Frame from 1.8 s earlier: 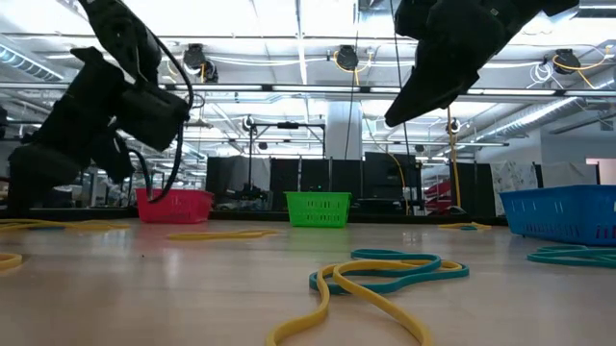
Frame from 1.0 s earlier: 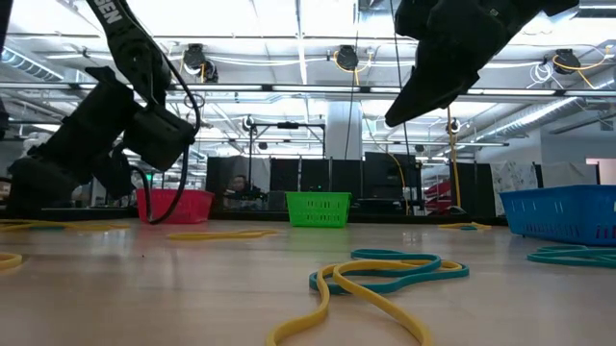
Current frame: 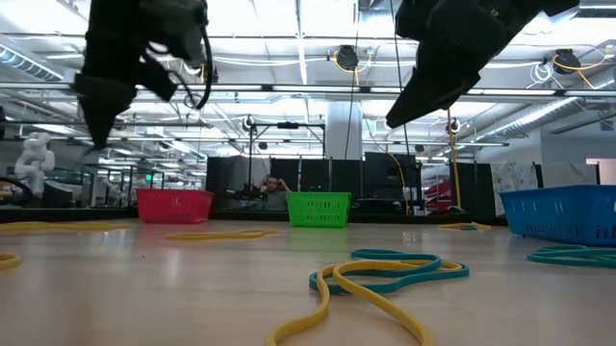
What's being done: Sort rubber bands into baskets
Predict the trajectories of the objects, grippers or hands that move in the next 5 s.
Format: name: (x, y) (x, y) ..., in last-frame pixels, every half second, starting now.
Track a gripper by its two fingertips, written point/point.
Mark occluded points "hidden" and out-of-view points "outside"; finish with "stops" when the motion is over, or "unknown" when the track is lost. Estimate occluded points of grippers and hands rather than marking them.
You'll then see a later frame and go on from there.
teal rubber band: (79, 168) (164, 161) (186, 166) (174, 173) hidden hidden hidden hidden hidden hidden hidden
robot's left gripper: (97, 146)/(97, 146) (171, 141)/(172, 141) (186, 146)/(186, 146) (181, 151)/(181, 151) (172, 151)/(178, 153) (178, 115)/(179, 107) (107, 73)/(92, 54) outside outside outside outside
robot's right gripper: (389, 121)/(389, 126) (390, 122)/(390, 126) (392, 124)/(392, 129) (399, 130)/(398, 134) (399, 131)/(398, 134) (397, 129)/(396, 133) (394, 127)/(394, 131) (388, 118)/(388, 124) (394, 113)/(393, 119) (375, 98)/(374, 104) (375, 98)/(374, 105)

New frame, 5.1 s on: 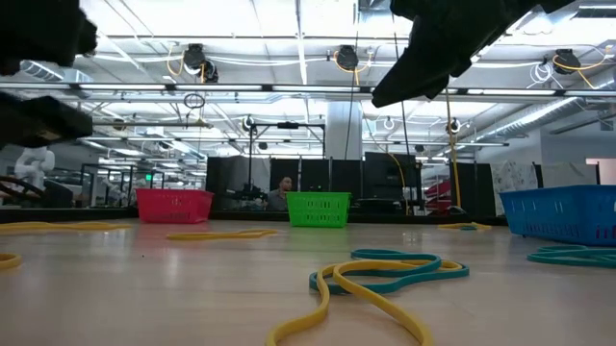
teal rubber band: hidden hidden hidden (193, 69) (181, 118) (185, 156) (170, 176) hidden hidden hidden hidden
robot's left gripper: outside outside (74, 73)/(73, 72) (196, 28)/(196, 28) (179, 73)/(179, 73) (177, 126)/(177, 126) (160, 159)/(161, 159) (160, 159)/(169, 160) (190, 153)/(199, 148) (239, 85)/(236, 70) (244, 38)/(230, 20)
robot's right gripper: (375, 98)/(374, 105) (375, 98)/(374, 105) (376, 99)/(374, 105) (376, 99)/(375, 106) (376, 99)/(375, 106) (379, 103)/(378, 109) (383, 107)/(381, 113) (383, 107)/(381, 113) (383, 107)/(381, 113) (382, 106)/(381, 113) (513, 104)/(499, 127)

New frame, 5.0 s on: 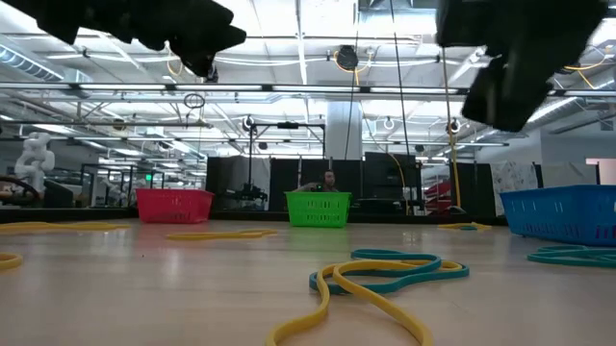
teal rubber band: (577, 257) (577, 257) (579, 257) (557, 234) (383, 80) (329, 73) (324, 75) (320, 78) (311, 84) (304, 92) (297, 101)
robot's left gripper: (244, 38)/(230, 20) (256, 66)/(242, 51) (256, 62)/(241, 47) (256, 63)/(240, 47) (289, 31)/(271, 8) (300, 57)/(288, 38) (302, 71)/(293, 55) (302, 73)/(295, 59) (307, 69)/(301, 57) (302, 67)/(301, 67) (302, 77)/(302, 77)
robot's right gripper: (513, 104)/(499, 127) (591, 132)/(556, 146) outside/(584, 256) outside (353, 41)/(353, 41) (318, 44)/(318, 44) (316, 44)/(316, 44) (314, 46)/(314, 46) (305, 39)/(305, 39) (300, 44)/(300, 44) (323, 71)/(318, 82)

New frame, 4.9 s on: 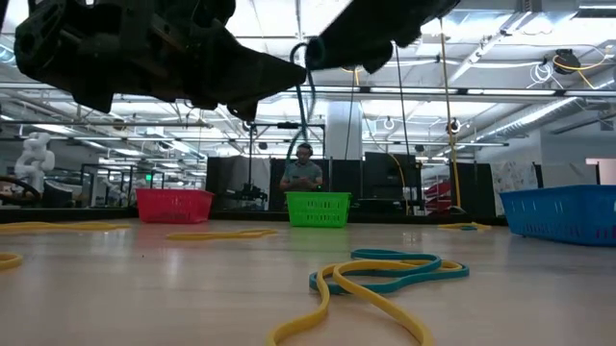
teal rubber band: (305, 97) (264, 117) (200, 130) (177, 170) (182, 174) hidden hidden hidden hidden hidden hidden
teal rubber band: (468, 228) (468, 228) (468, 228) (468, 228) (468, 228) (468, 228) (468, 228) (468, 228) (466, 226) (461, 206) (455, 165)
robot's left gripper: (301, 74)/(301, 74) (281, 97)/(281, 97) (208, 95)/(208, 95) (181, 141)/(181, 141) (179, 153)/(185, 155) (159, 154)/(165, 156) (224, 122)/(229, 118) (239, 113)/(241, 108) stops
robot's right gripper: (310, 54)/(308, 65) (353, 107)/(346, 116) (354, 123)/(351, 125) (355, 125)/(352, 127) (355, 125)/(352, 127) (396, 128)/(393, 129) (460, 164)/(465, 161) (461, 210)/(474, 209) (460, 231)/(470, 230) (464, 207)/(464, 207) (460, 142)/(460, 142)

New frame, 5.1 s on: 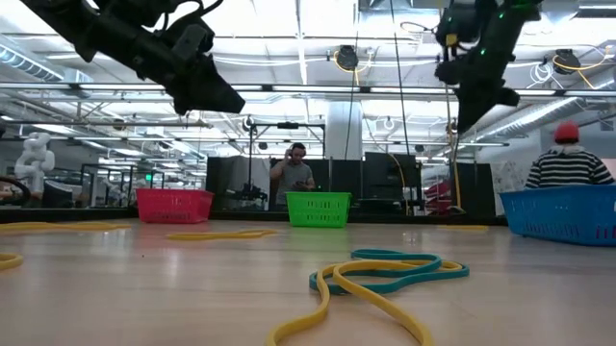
teal rubber band: (454, 156) (433, 135) (413, 113) (392, 92) (395, 100) (393, 86) (359, 98) (238, 121) (176, 164) (172, 181) hidden
robot's left gripper: (241, 109)/(243, 103) (283, 86)/(281, 80) (330, 46)/(323, 39) (392, 76)/(392, 62) (403, 83)/(402, 75) (400, 89)/(400, 88) (364, 81)/(364, 81) (223, 104)/(223, 104) (181, 158)/(181, 158) (179, 168)/(181, 168) (180, 165)/(187, 167)
robot's right gripper: (460, 134)/(460, 134) (434, 101)/(434, 101) (407, 45)/(407, 45) (399, 64)/(399, 64) (399, 58)/(399, 58) (401, 59)/(401, 60) (415, 86)/(408, 99) (431, 78)/(418, 98) (425, 50)/(408, 73) stops

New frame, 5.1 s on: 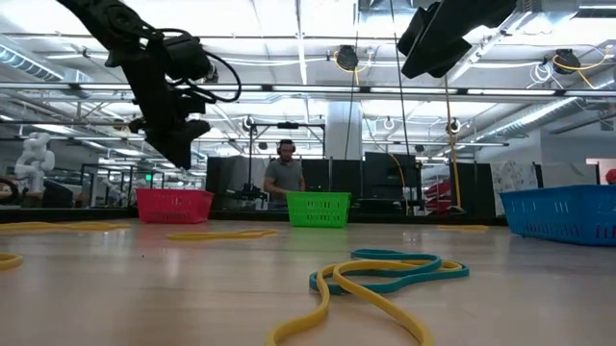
teal rubber band: (390, 272) (390, 272) (390, 272) (390, 272) (391, 265) (355, 201) (319, 138) (291, 87) (295, 88) (285, 97) (224, 128)
yellow rubber band: (360, 304) (360, 304) (360, 304) (360, 304) (360, 304) (353, 302) (346, 300) (340, 299) stops
robot's left gripper: (179, 166)/(187, 168) (205, 145)/(206, 138) (218, 107)/(209, 98) (216, 116)/(207, 107) (219, 111)/(210, 103) (266, 110)/(259, 100) (274, 81)/(262, 66) (256, 61)/(231, 42) (266, 59)/(249, 43) (263, 58)/(262, 57) (248, 74)/(247, 74)
robot's right gripper: (426, 50)/(408, 74) (426, 88)/(404, 110) (383, 199)/(372, 212) (388, 266)/(380, 268) (394, 229)/(394, 229) (311, 18)/(311, 18) outside outside outside (282, 11)/(282, 11) (310, 82)/(310, 86)

